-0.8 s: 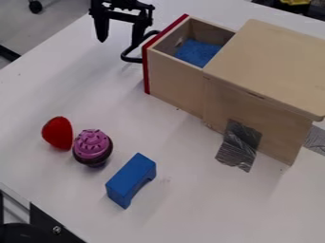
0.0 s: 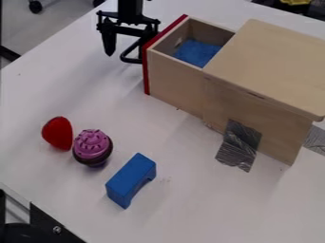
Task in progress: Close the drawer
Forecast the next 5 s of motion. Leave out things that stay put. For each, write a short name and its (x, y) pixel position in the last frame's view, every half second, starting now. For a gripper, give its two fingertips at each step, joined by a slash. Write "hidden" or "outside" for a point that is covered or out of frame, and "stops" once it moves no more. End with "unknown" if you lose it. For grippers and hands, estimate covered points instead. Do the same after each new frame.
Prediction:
wooden drawer with red front: (204, 72) (213, 77) (220, 80) (232, 86) (240, 90) (244, 92) (246, 92) (250, 94) (256, 96) (262, 98) (267, 100)
black robot gripper: (110, 56)/(142, 63) (119, 68)/(150, 75) (124, 71)/(155, 78) (136, 71)/(169, 79) (144, 75)/(177, 82) (151, 73)/(184, 79) (157, 74)/(188, 77) (164, 74)/(194, 75) (170, 77)/(201, 75) (174, 83)/(204, 82) (176, 90)/(207, 88)

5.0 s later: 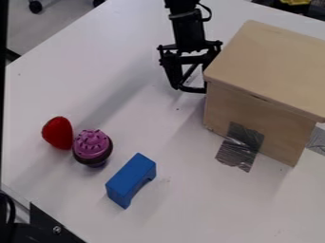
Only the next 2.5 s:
black robot gripper: (176, 90)/(207, 88) (164, 80)/(197, 82) (153, 71)/(188, 77) (141, 62)/(178, 71) (135, 60)/(172, 70) (131, 59)/(167, 71)

